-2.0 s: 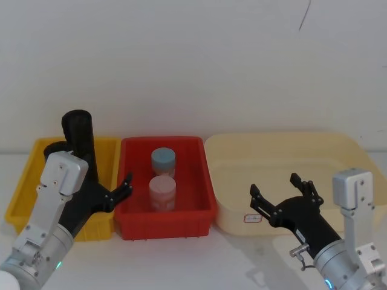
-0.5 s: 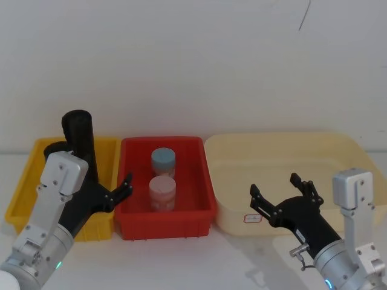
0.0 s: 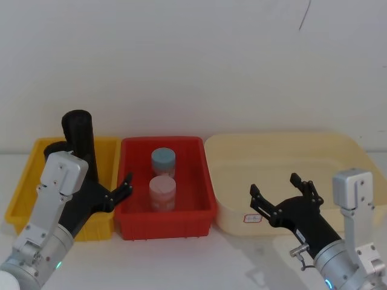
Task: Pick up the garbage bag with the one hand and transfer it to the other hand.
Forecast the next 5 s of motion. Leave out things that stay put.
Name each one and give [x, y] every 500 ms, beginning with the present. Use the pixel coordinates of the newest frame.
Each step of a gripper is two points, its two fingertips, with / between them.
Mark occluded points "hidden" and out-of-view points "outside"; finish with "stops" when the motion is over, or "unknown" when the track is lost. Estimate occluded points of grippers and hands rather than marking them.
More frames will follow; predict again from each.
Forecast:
black garbage bag roll: [64, 180] [64, 180] [64, 180] [64, 180] [64, 180] [64, 180] [64, 180] [64, 180] [63, 180] [63, 178] [64, 167]
robot's left gripper: [93, 158]/[132, 177] [93, 158]/[132, 177] [86, 165]/[126, 184] [71, 177]/[113, 195] [49, 180]/[93, 196] [31, 182]/[75, 196] [26, 177]/[69, 190] [37, 165]/[76, 178] [53, 158]/[86, 170] [64, 156]/[82, 163] [68, 146]/[82, 152]

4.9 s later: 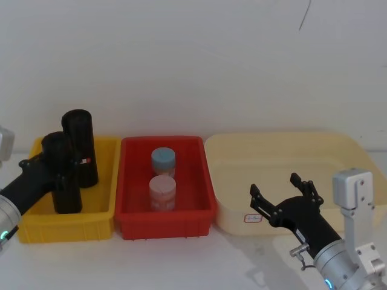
black garbage bag roll: [62, 173] [77, 145] [109, 124] [142, 120] [172, 119] [200, 120] [217, 123] [221, 125] stops
robot's left gripper: [66, 150]/[81, 156] [82, 121]/[96, 128] [119, 100]/[131, 110] [155, 97]/[165, 108] [185, 98]/[193, 110] [216, 99]/[223, 111] [234, 103]/[241, 115] [238, 104]/[245, 117] stops
robot's right gripper: [252, 189]/[291, 177] [252, 189]/[291, 177] [252, 189]/[291, 177] [252, 189]/[291, 177] [252, 189]/[291, 177] [252, 189]/[291, 177] [252, 189]/[291, 177] [252, 189]/[291, 177] [246, 198]/[284, 184] [221, 198]/[258, 181] [213, 183]/[251, 167]

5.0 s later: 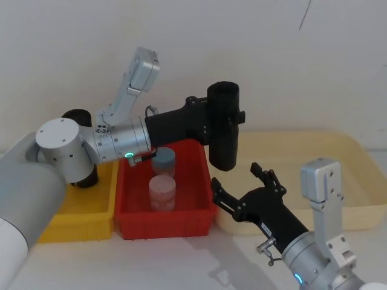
robot's right gripper: [213, 183]/[251, 167] [212, 177]/[250, 162] [213, 178]/[251, 163] [214, 178]/[252, 163] [214, 177]/[251, 162] [212, 175]/[249, 160] [212, 171]/[248, 157] [209, 168]/[245, 153] [204, 164]/[241, 150] [201, 158]/[237, 144] [203, 153]/[231, 143]

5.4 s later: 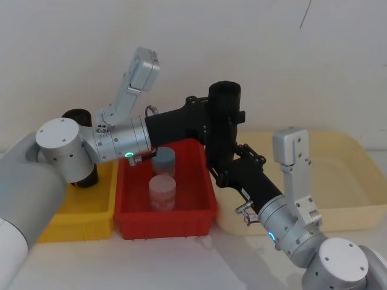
black garbage bag roll: [222, 126] [228, 123] [235, 120] [250, 139] [264, 158] [279, 178] stops
robot's left gripper: [240, 105]/[246, 118] [239, 103]/[248, 120] [235, 97]/[251, 128] [235, 96]/[251, 128] [235, 96]/[251, 128] [234, 96]/[250, 127] [208, 94]/[228, 124] [165, 102]/[190, 129] [127, 116]/[157, 140] [109, 122]/[140, 144] [101, 124]/[133, 145]
robot's right gripper: [208, 149]/[227, 142] [210, 145]/[230, 139] [219, 141]/[239, 135] [243, 135]/[263, 130] [264, 135]/[288, 132] [264, 139]/[302, 134] [262, 126]/[302, 120] [236, 128]/[276, 117] [200, 152]/[238, 136] [175, 170]/[211, 151] [151, 189]/[186, 167]

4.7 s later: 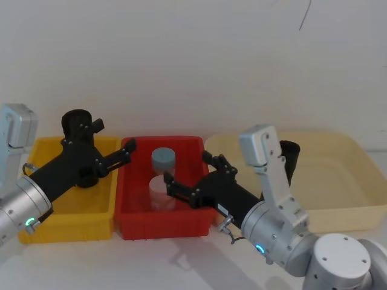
pink-lidded jar: [163, 193] [163, 193] [163, 193] [163, 193] [163, 193] [163, 193] [163, 193] [163, 192] [163, 191] [171, 168] [206, 137]
robot's right gripper: [165, 178]/[201, 157] [145, 193]/[180, 171] [140, 193]/[174, 172] [141, 192]/[173, 171] [141, 191]/[173, 171] [143, 190]/[175, 170] [145, 189]/[177, 170] [146, 196]/[175, 177] [149, 193]/[170, 179] [156, 165]/[178, 154] [195, 125]/[218, 117]

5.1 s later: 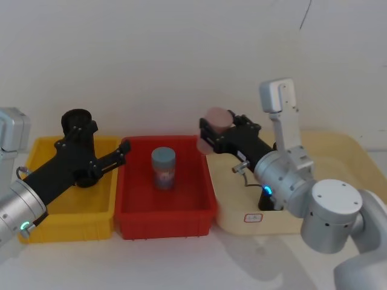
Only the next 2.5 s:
black garbage bag roll: [279, 178] [279, 178] [277, 181] [273, 182] [249, 183] [232, 184]
pink-lidded jar: [215, 130] [238, 147] [231, 167] [221, 168] stops
robot's right gripper: [202, 123]/[226, 115] [231, 135]/[254, 126] [225, 151]/[259, 138] [215, 155]/[250, 141] [199, 162]/[234, 146] [188, 162]/[224, 145]

